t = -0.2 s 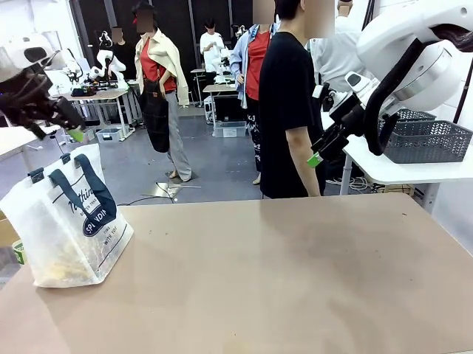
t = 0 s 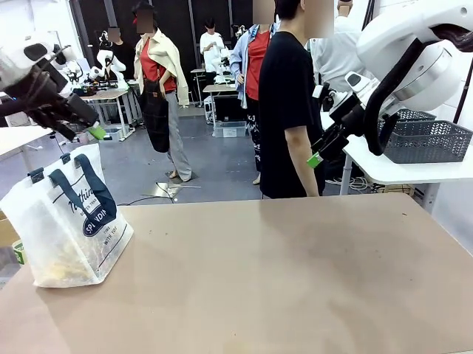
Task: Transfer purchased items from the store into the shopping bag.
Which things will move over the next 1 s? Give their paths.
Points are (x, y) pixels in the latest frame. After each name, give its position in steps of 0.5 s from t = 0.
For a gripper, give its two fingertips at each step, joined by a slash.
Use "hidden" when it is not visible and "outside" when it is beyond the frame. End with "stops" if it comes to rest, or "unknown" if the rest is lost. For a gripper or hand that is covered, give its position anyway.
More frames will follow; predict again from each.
robot's left gripper: (105, 138)/(79, 140) (135, 145)/(124, 144) (151, 139)/(141, 128)

